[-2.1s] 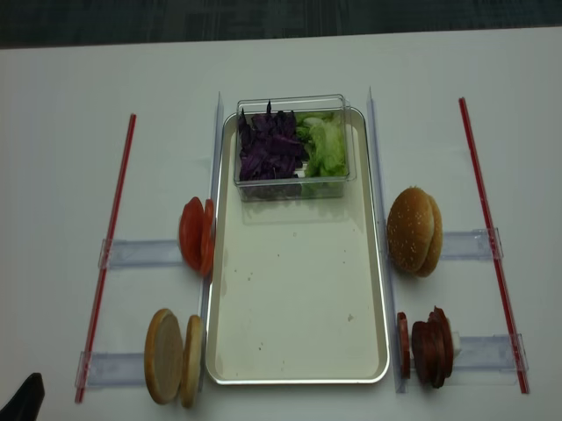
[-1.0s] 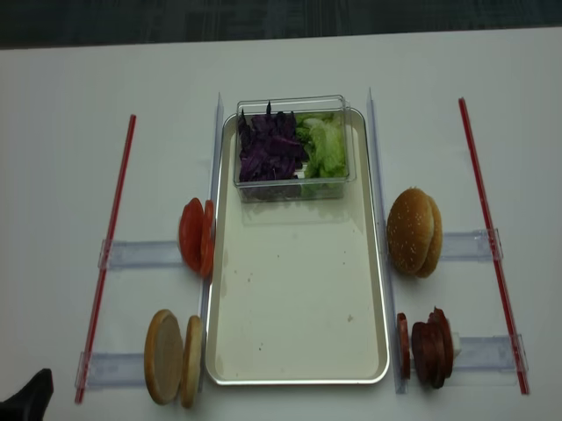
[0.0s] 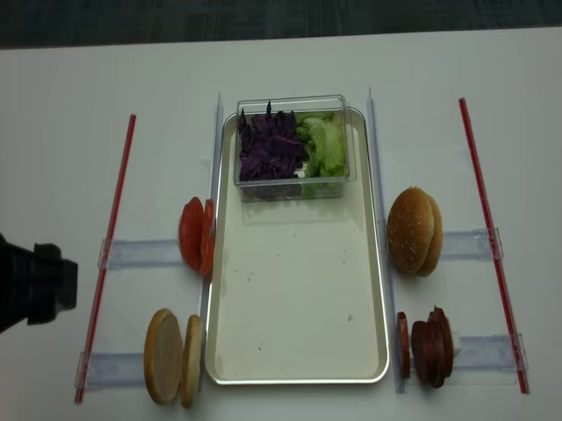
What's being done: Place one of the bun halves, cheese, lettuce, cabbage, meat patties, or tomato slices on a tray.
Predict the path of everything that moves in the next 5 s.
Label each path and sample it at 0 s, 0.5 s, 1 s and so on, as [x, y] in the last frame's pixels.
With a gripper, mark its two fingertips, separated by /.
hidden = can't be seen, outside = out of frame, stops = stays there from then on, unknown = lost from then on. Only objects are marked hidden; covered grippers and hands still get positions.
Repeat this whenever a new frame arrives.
black robot gripper: [60, 304]/[68, 307] [76, 283]/[85, 284] [83, 279]/[97, 280] [69, 290]/[116, 289] [111, 304]/[159, 308] [139, 321]/[186, 325] [155, 333]/[202, 337] [162, 341]/[210, 346] [169, 350]/[217, 354] stops

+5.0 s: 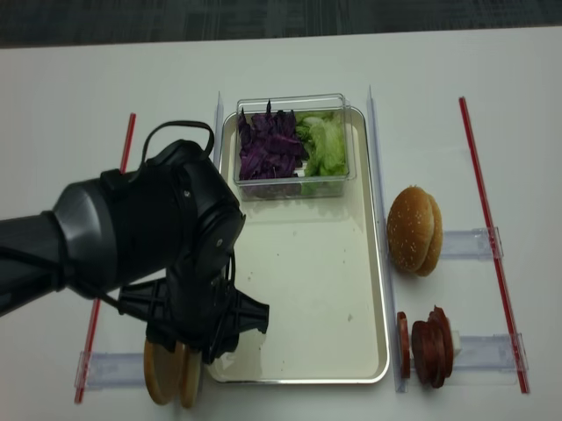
thin pale bun half: [191, 360] [191, 360] [191, 360] [191, 360] [188, 360] [187, 360] [186, 360] [188, 348] [204, 319] [225, 291] [252, 303]
black robot gripper: [171, 352]/[216, 358] [173, 352]/[216, 360] [180, 353]/[210, 358] [184, 352]/[201, 355] [182, 352]/[196, 354] [182, 352]/[195, 354] [180, 351]/[193, 354] [183, 337]/[196, 341] [198, 307]/[211, 311] [219, 278]/[232, 281] [246, 289]/[257, 292]

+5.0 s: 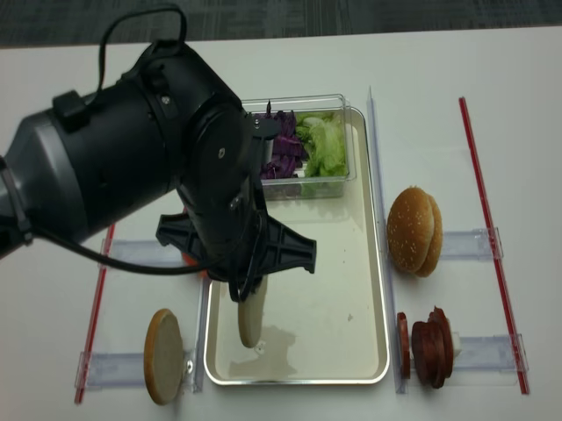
thin pale bun half: [252, 303] [298, 293] [317, 294] [325, 299] [318, 288] [318, 304] [317, 309] [317, 310] [315, 311] stops
black robot gripper: [246, 289]/[257, 292] [297, 280]/[305, 277] [314, 283]/[323, 280] [321, 289]/[329, 286] [313, 279]/[321, 276] [312, 295]/[320, 293] [310, 300]/[318, 298] [308, 302]/[317, 300] [306, 303]/[316, 301] [305, 303]/[316, 298] [302, 303]/[315, 295]

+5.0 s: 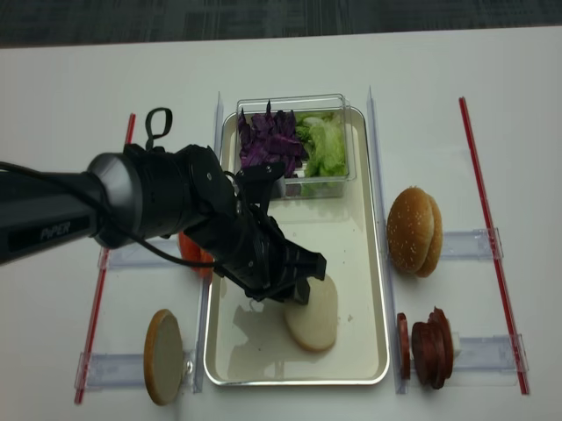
black robot gripper: [303, 303]/[315, 296] [294, 294]/[307, 286] [285, 285]/[298, 276] [270, 260]/[284, 250] [221, 226]/[239, 219] [144, 203]/[169, 203] [72, 195]/[101, 194] [35, 199]/[65, 196] [23, 211]/[53, 207] [6, 283]/[30, 266] [9, 336]/[30, 337]

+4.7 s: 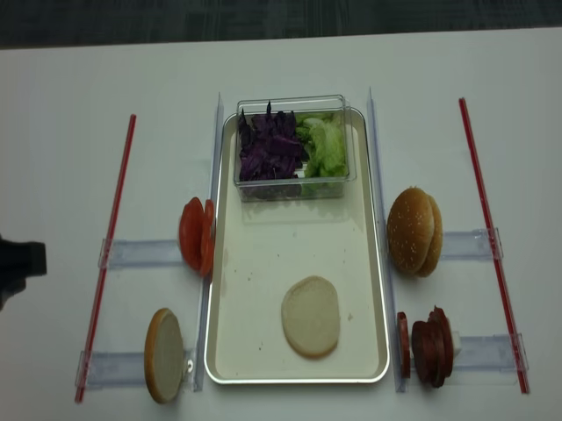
black robot gripper: [0, 309]/[21, 288] [14, 351]/[35, 365] [25, 374]/[45, 411] [30, 366]/[50, 409] [31, 363]/[51, 409] [19, 365]/[31, 388] [8, 368]/[13, 370] [4, 370]/[9, 372] stops

